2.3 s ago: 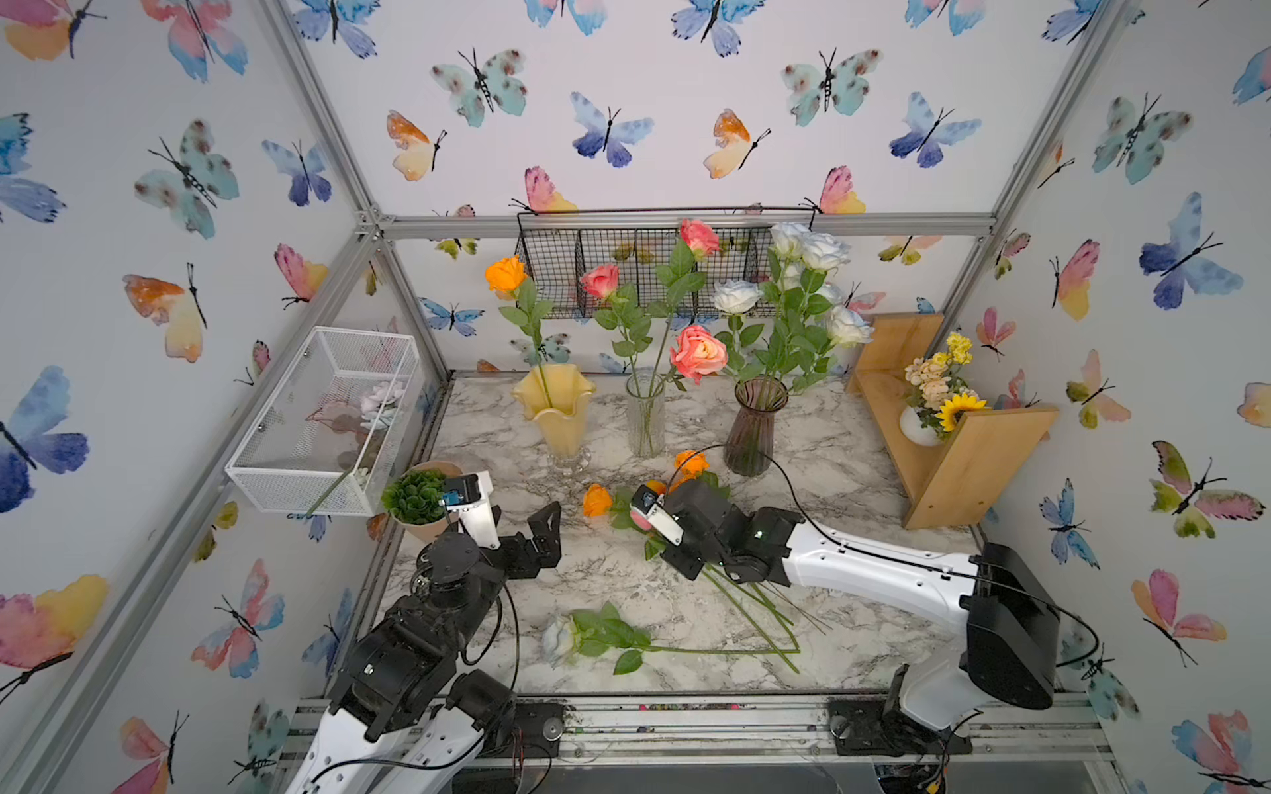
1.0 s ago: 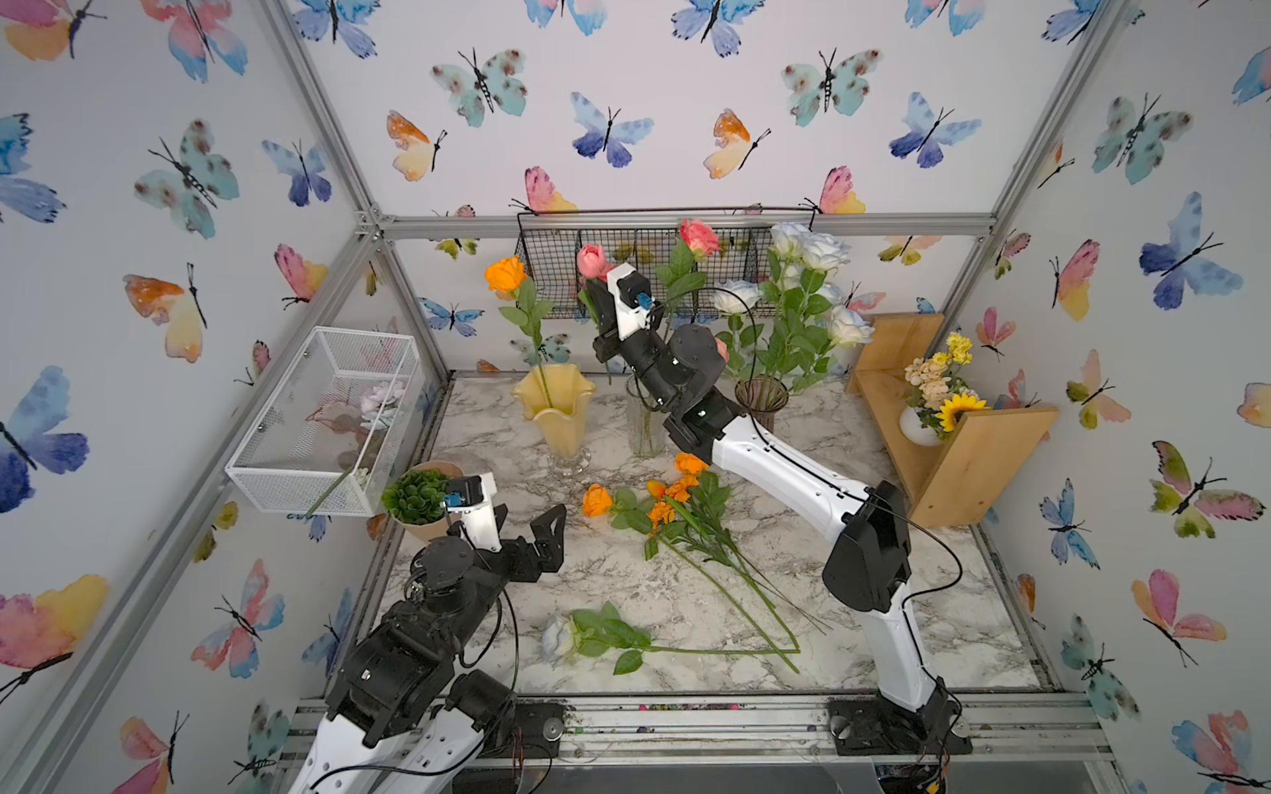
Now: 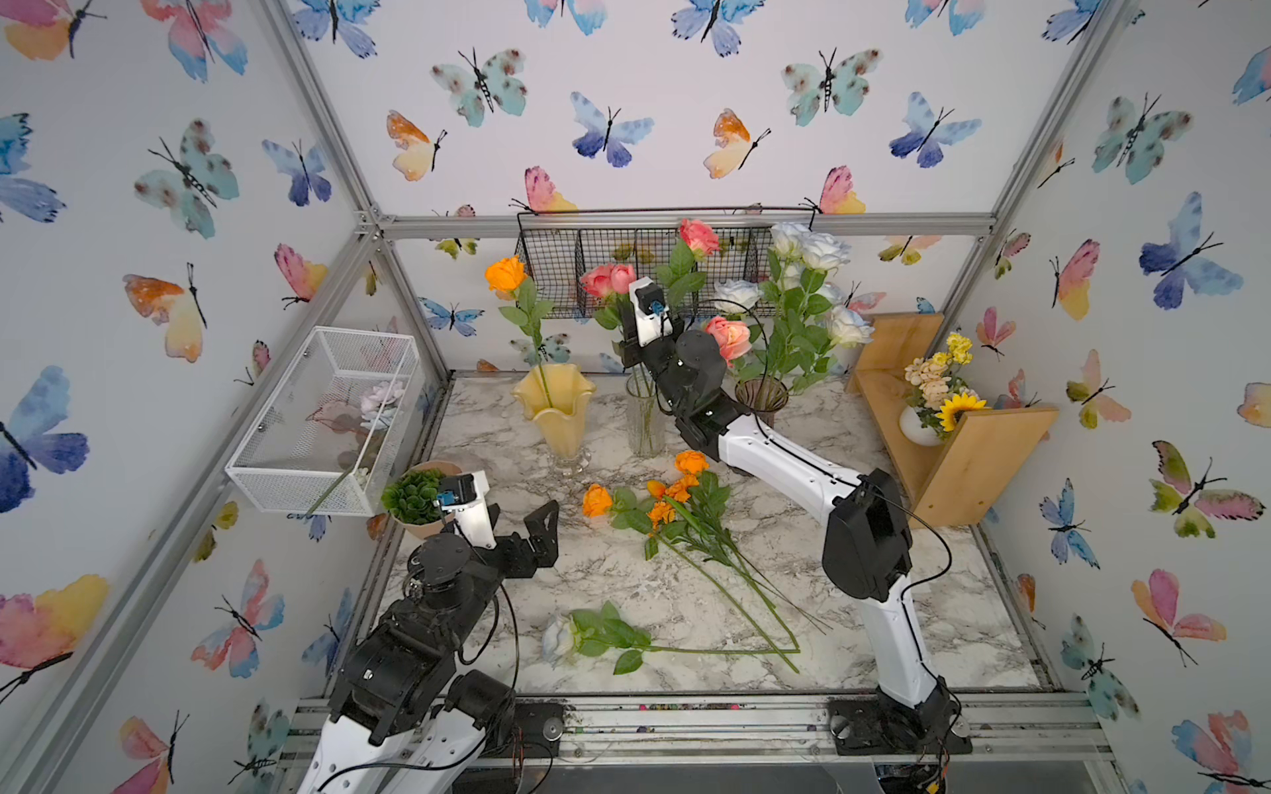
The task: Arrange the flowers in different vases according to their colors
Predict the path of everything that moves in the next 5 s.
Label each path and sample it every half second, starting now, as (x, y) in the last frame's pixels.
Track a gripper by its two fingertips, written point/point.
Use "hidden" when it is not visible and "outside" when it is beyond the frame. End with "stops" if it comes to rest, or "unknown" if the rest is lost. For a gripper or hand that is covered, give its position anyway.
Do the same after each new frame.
pink tulip: (633, 337) (640, 343) (634, 331) (637, 349) (643, 372) stops
robot's right gripper: (615, 301)/(629, 294) (611, 289)/(656, 274) (623, 274)/(672, 261) (627, 307)/(672, 295) (624, 319)/(665, 311) (591, 363)/(621, 349) (648, 398)/(673, 373) (673, 540)/(697, 515) (660, 633)/(677, 600) (649, 646)/(660, 615) (649, 658)/(657, 632)

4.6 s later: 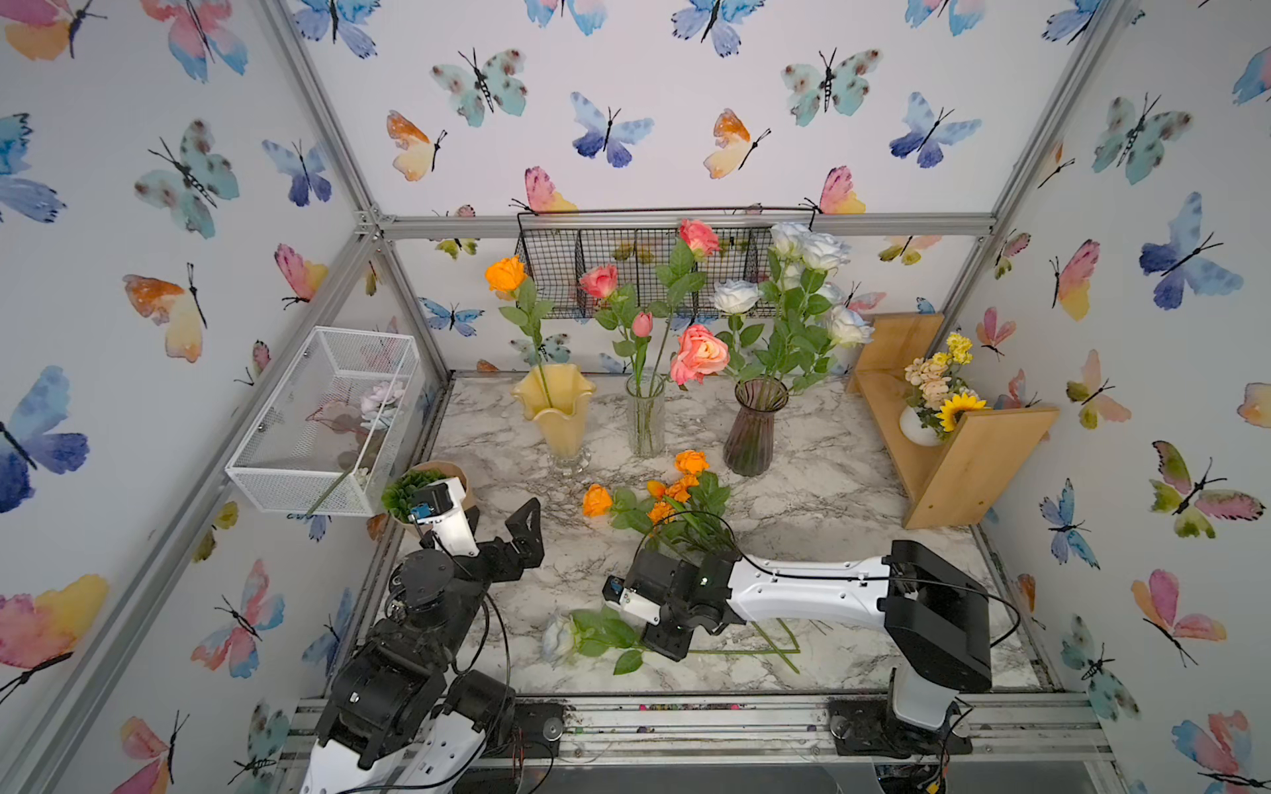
pale blue-white rose: (639, 641) (639, 641) (643, 637) (622, 584) (604, 472) (604, 353) (796, 195) (853, 165) (839, 214) (808, 269) (786, 307)
robot's right gripper: (650, 649)/(660, 618) (651, 659)/(657, 635) (649, 648)/(650, 645) (627, 583)/(628, 580) (606, 485)/(607, 483) (610, 411)/(611, 409) (730, 278)/(732, 276) (804, 215)/(808, 213) (804, 270)/(807, 270) (786, 292)/(788, 291) (775, 320)/(777, 320)

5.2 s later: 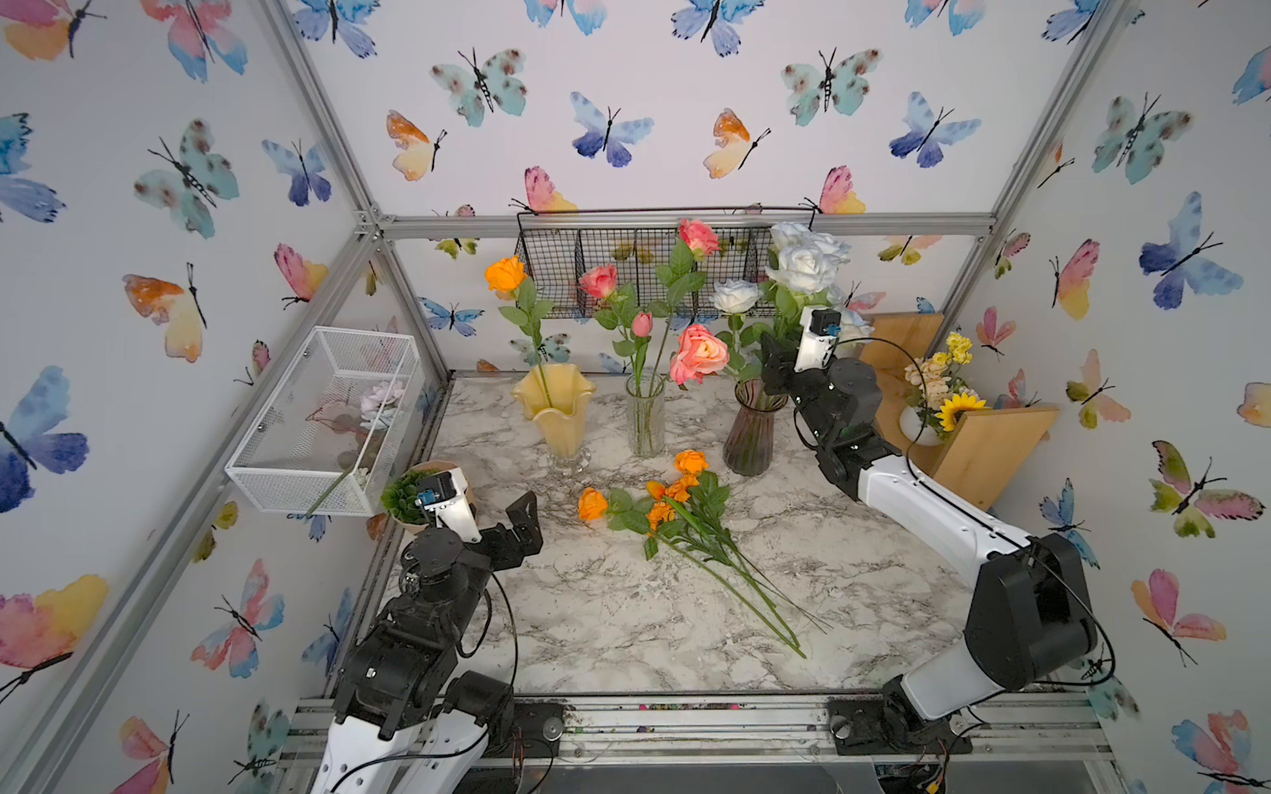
pale blue-white rose: (781, 320) (765, 358) (755, 361) stops
long-stemmed orange rose: (675, 552) (675, 552) (675, 552) (675, 552) (675, 552) (675, 552) (666, 555) (630, 519) (609, 490) (594, 453) (541, 354)
robot's left gripper: (475, 506)/(532, 494) (478, 506)/(534, 494) (513, 514)/(560, 495) (546, 552)/(581, 529) (548, 569)/(584, 543) (555, 569)/(589, 544) (565, 563)/(597, 541) (587, 538)/(610, 525) (608, 500)/(624, 492) (638, 480)/(639, 480) (569, 373)/(570, 373)
robot's right gripper: (763, 334)/(785, 331) (771, 313)/(810, 312) (783, 370)/(821, 369) (739, 534)/(760, 528) (704, 577)/(722, 569) (707, 589)/(723, 581) (704, 589)/(706, 588) (673, 549)/(675, 548) (664, 540)/(666, 539) (662, 539)/(668, 532) (679, 496)/(724, 464)

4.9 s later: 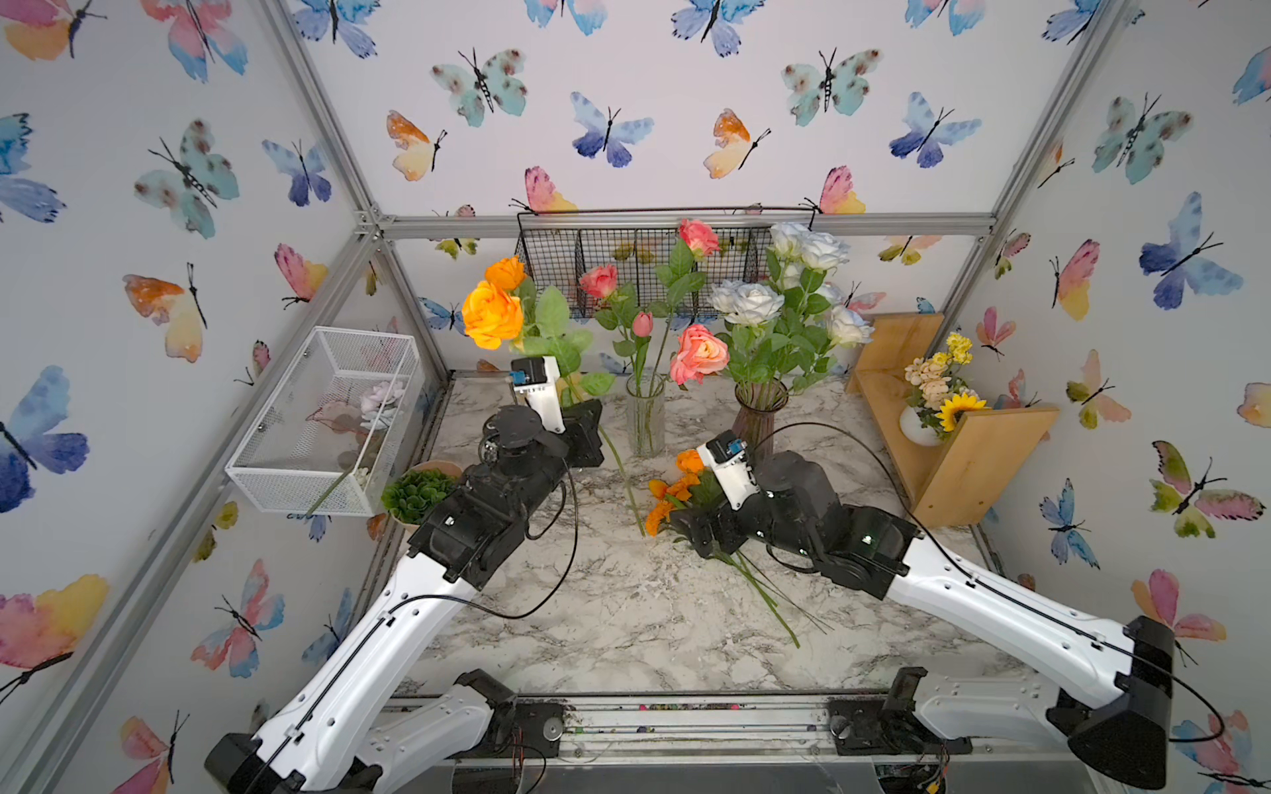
long-stemmed orange rose: (558, 383) (495, 275) (501, 273) (519, 293) (527, 306) stops
robot's left gripper: (594, 403)/(595, 403) (517, 294)/(518, 294) (504, 263)/(505, 263) (506, 319)/(560, 309) (506, 338)/(559, 324) (481, 386)/(537, 370) (489, 468)/(544, 458) (502, 485)/(554, 477) stops
robot's right gripper: (671, 515)/(714, 481) (677, 493)/(724, 463) (675, 488)/(722, 459) (685, 484)/(731, 459) (684, 499)/(729, 475) (700, 544)/(715, 535) (714, 544)/(731, 537) (727, 537)/(742, 532) (733, 545)/(744, 541) stops

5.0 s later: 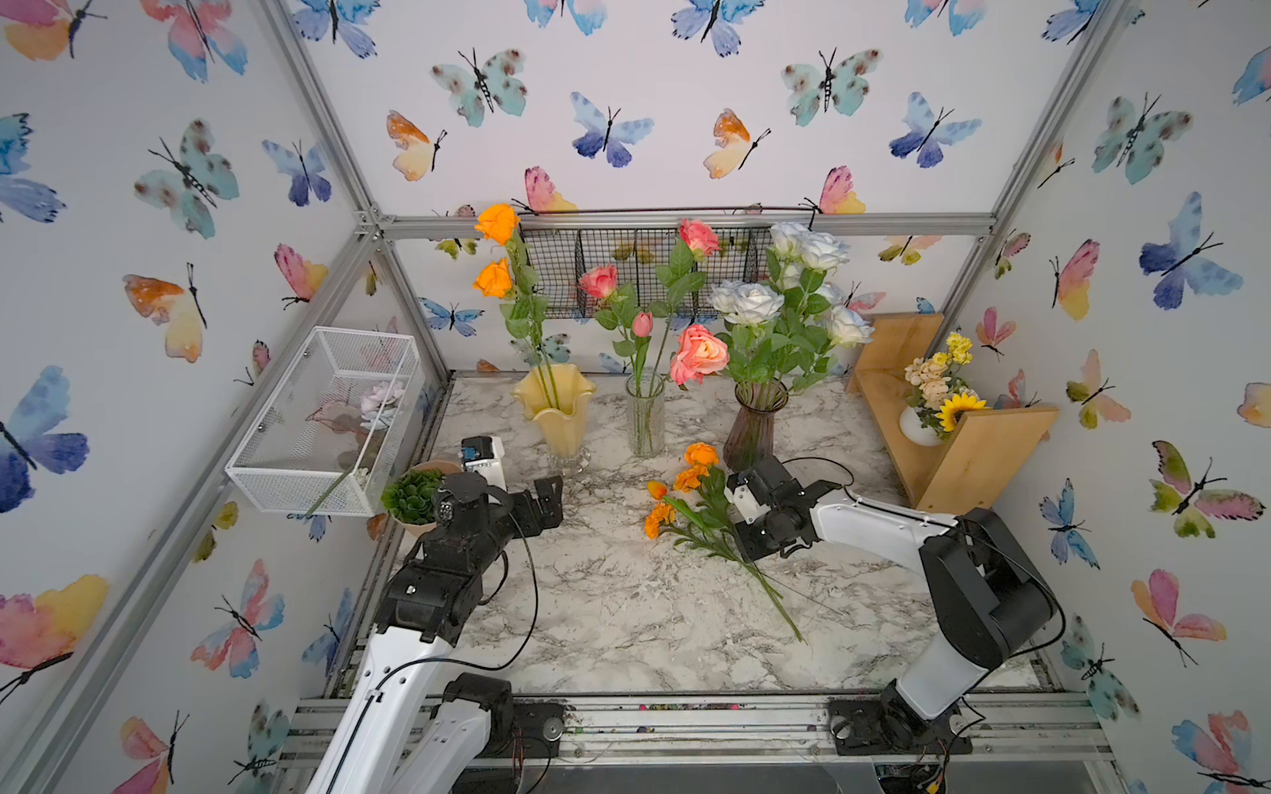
orange marigold: (731, 538) (725, 538) (725, 527) (725, 515) (725, 504) (705, 498) (684, 491) (663, 484) (589, 404) (536, 304) (531, 299)
robot's left gripper: (508, 487)/(560, 479) (508, 487)/(560, 479) (508, 486)/(560, 479) (508, 486)/(560, 479) (532, 486)/(579, 481) (612, 484)/(651, 480) (636, 462)/(655, 457) (645, 457)/(650, 455) (614, 429)/(614, 429) (505, 295)/(505, 295) (518, 273)/(518, 273)
robot's right gripper: (740, 548)/(742, 547) (737, 540)/(741, 538) (733, 544)/(741, 540) (740, 553)/(741, 553) (740, 522)/(741, 521) (693, 506)/(694, 506) (675, 511)/(676, 510) (674, 505)/(674, 505) (664, 511)/(702, 478) (676, 493)/(718, 461) (675, 492)/(717, 460)

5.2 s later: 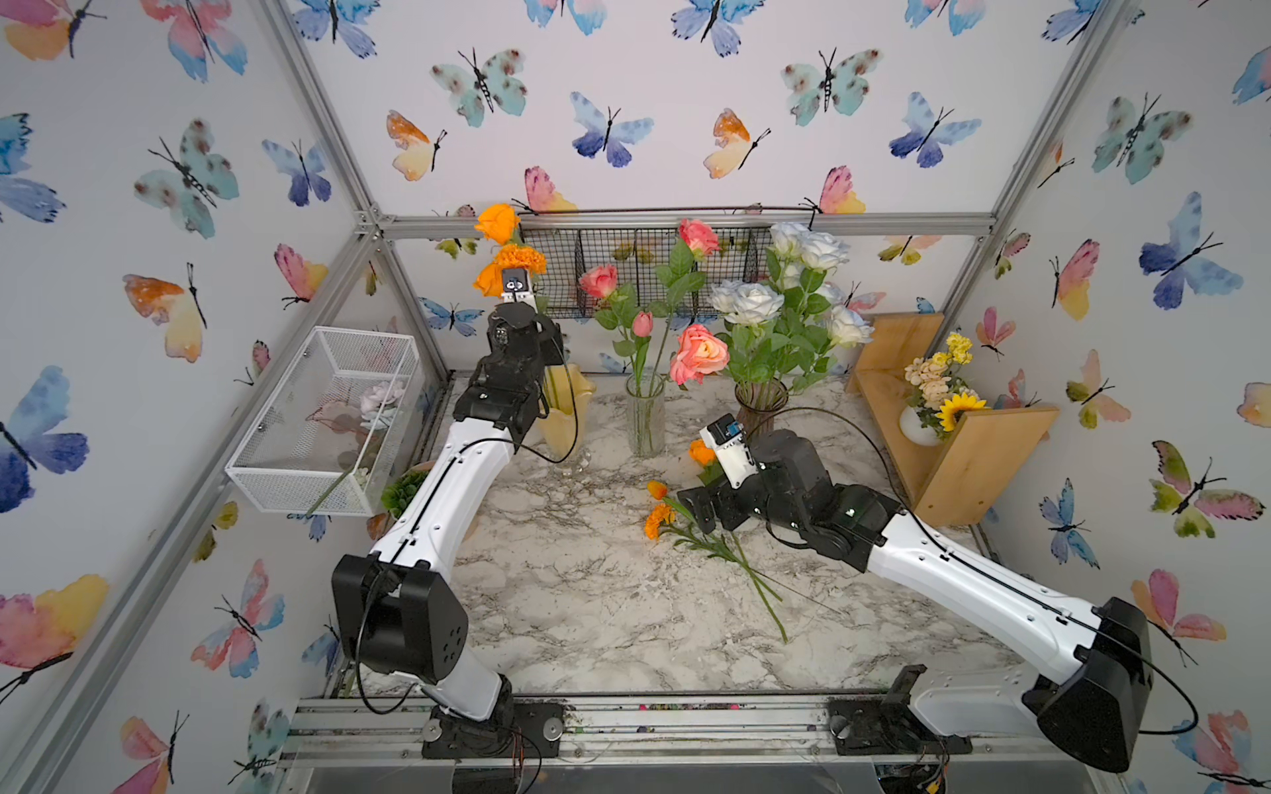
orange marigold: (538, 324) (532, 335) (526, 347) (520, 357) stops
orange rose: (731, 528) (731, 528) (731, 528) (728, 525) (705, 504) (682, 484) (661, 469) (639, 460) (596, 413) (520, 310) (508, 276)
robot's left gripper: (522, 315)/(534, 314) (490, 335)/(547, 326) (476, 380)/(533, 365) (473, 413)/(530, 398) (503, 450)/(552, 438) (543, 499)/(579, 483) (585, 479)/(616, 468) (609, 445)/(625, 440) (612, 427)/(613, 427) (530, 310)/(531, 310) (492, 283)/(493, 282)
robot's right gripper: (681, 493)/(724, 464) (713, 508)/(745, 499) (728, 530)/(743, 528) (726, 528)/(736, 527) (718, 531)/(719, 530) (691, 508)/(692, 507) (666, 470)/(667, 469) (641, 471)/(642, 470) (631, 490)/(661, 453) (669, 457)/(719, 419) (673, 465)/(724, 429)

